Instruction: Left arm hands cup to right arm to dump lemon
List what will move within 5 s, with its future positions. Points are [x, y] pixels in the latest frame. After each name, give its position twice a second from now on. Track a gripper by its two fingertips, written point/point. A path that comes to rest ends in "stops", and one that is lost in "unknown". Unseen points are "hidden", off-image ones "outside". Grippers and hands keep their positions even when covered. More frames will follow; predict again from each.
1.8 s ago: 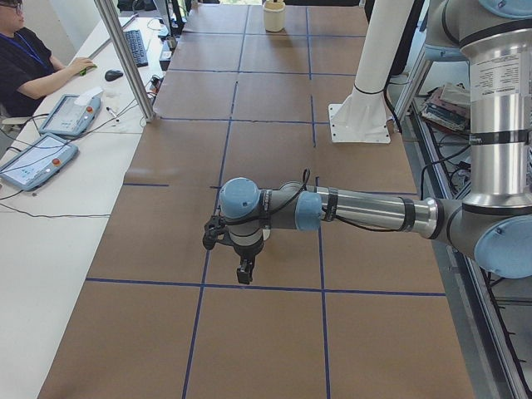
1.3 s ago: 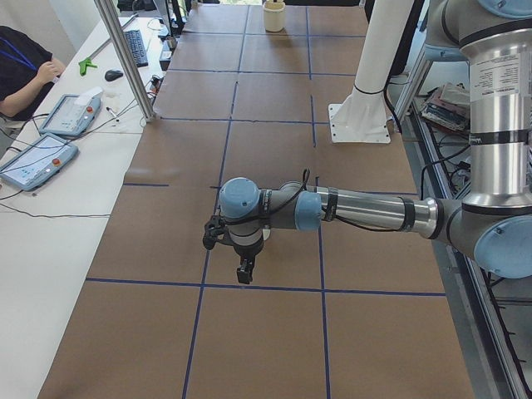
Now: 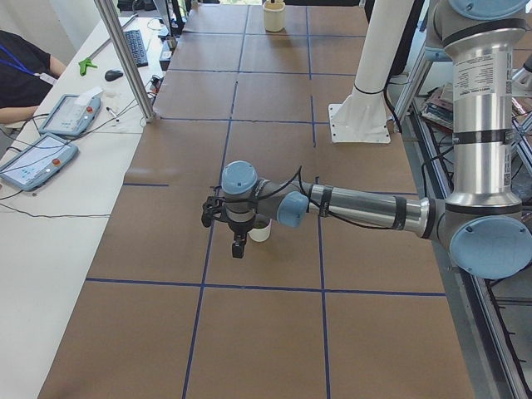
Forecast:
white mug: [258, 229] [258, 229] [258, 229] [258, 229] [254, 225] [241, 209] [232, 169] [225, 136] [227, 123] [230, 110] [235, 101]
robot's left gripper: [240, 255]/[245, 230] [250, 244]/[253, 221] [259, 243]/[262, 221] [261, 237]/[262, 227] [257, 232]/[257, 231] [244, 217]/[244, 216] [229, 175]/[229, 174] [239, 127]/[238, 127] [242, 107]/[241, 107] [241, 96]/[240, 95] [248, 88]/[248, 88]
robot's right gripper: [274, 4]/outside [275, 4]/outside [275, 4]/outside [275, 4]/outside [274, 4]/outside [269, 7]/[264, 1] [251, 20]/[243, 14] [240, 35]/[229, 29] [245, 61]/[232, 54] [254, 81]/[241, 72] [258, 85]/[244, 77]

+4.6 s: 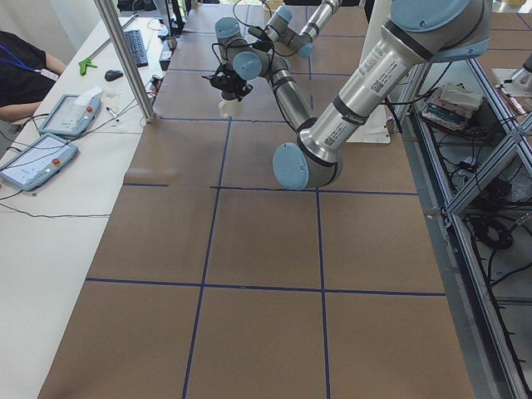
white mug: [230, 107] [237, 99] [243, 91] [247, 86] [250, 83] [247, 77] [243, 71] [240, 65] [237, 45] [245, 27] [259, 15]
robot's left gripper: [242, 93]/[241, 93] [250, 87]/[249, 87] [255, 85]/[254, 84] [258, 81]/[257, 81] [261, 77]/[260, 77] [263, 77]/[257, 72] [259, 95]/[244, 82] [253, 135]/[246, 117] [242, 168]/[245, 150] [240, 176]/[245, 158] [240, 177]/[245, 160]
robot's right gripper: [256, 83]/[243, 75] [258, 85]/[244, 77] [258, 85]/[244, 77] [258, 85]/[244, 77] [258, 85]/[245, 77] [260, 88]/[248, 80] [260, 89]/[247, 81] [246, 82]/[236, 73] [236, 58]/[231, 49] [252, 31]/[248, 24] [269, 13]/[267, 11]

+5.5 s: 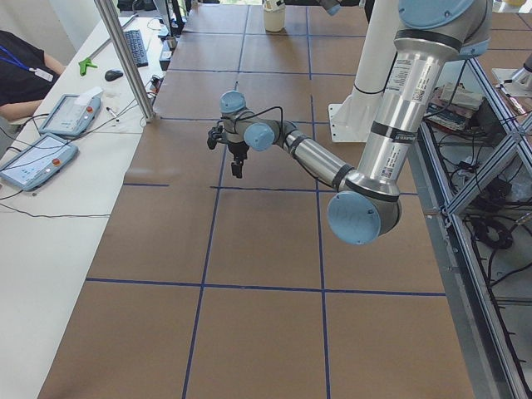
robot's right gripper: [278, 5]/[276, 8] outside/[278, 8] outside/[273, 7] outside/[275, 1] outside outside outside outside outside outside/[271, 3] outside/[270, 2]

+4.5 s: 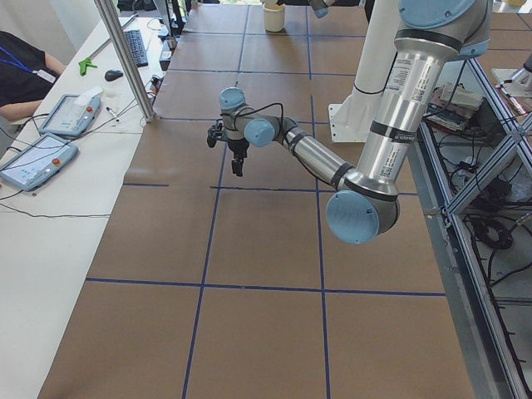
white mug: [271, 2] [265, 2] [259, 3] [253, 6] [243, 18] [234, 29] hidden hidden hidden [241, 92] [242, 94]
robot's left gripper: [240, 176]/[245, 158] [240, 175]/[245, 158] [240, 174]/[244, 157] [239, 170]/[244, 153] [238, 165]/[243, 148] [236, 153]/[240, 137] [237, 138]/[238, 122] [245, 126]/[242, 110] [243, 111]/[239, 95] [244, 105]/[239, 89] [249, 104]/[244, 89]
robot's right gripper: outside/[271, 3] outside/[270, 2] [263, 1]/[263, 7] [254, 7]/[252, 8] [252, 13]/[248, 12] [241, 32]/[235, 27] [229, 67]/[225, 59] [236, 88]/[230, 76] [242, 99]/[236, 85] [247, 102]/[240, 89] [248, 103]/[242, 91]

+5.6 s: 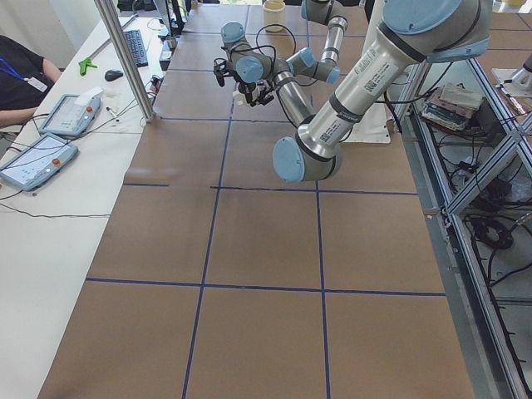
white mug: [243, 96] [243, 96] [243, 97] [243, 100] [231, 106] [220, 117] [217, 140] [218, 166] [232, 197] [245, 228] [245, 228]
robot's left gripper: [250, 103]/[247, 92] [251, 103]/[249, 95] [251, 100]/[251, 99] [250, 103]/[250, 102] [242, 109]/[242, 108] [220, 121]/[220, 121] [212, 154]/[212, 153] [235, 194]/[235, 193] [244, 225]/[244, 223] [240, 237]/[243, 230] [233, 248]/[241, 225]
robot's right gripper: [249, 104]/[242, 91] [249, 104]/[242, 91] [249, 104]/[243, 91] [251, 104]/[244, 91] [252, 104]/[244, 91] [253, 103]/[246, 90] [244, 98]/[237, 85] [228, 77]/[223, 65] [224, 43]/[221, 33] [237, 25]/[232, 17] [255, 15]/[252, 8]

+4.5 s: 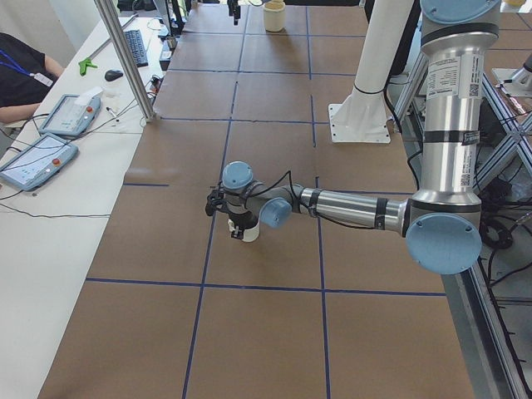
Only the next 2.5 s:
robot's left gripper: [241, 237]/[243, 230] [233, 247]/[241, 225] [227, 267]/[236, 241] [235, 280]/[243, 251] [245, 287]/[251, 258] [248, 289]/[254, 260]
robot's right gripper: [236, 26]/[232, 17] [254, 16]/[252, 8] [273, 6]/outside [278, 5]/outside stops

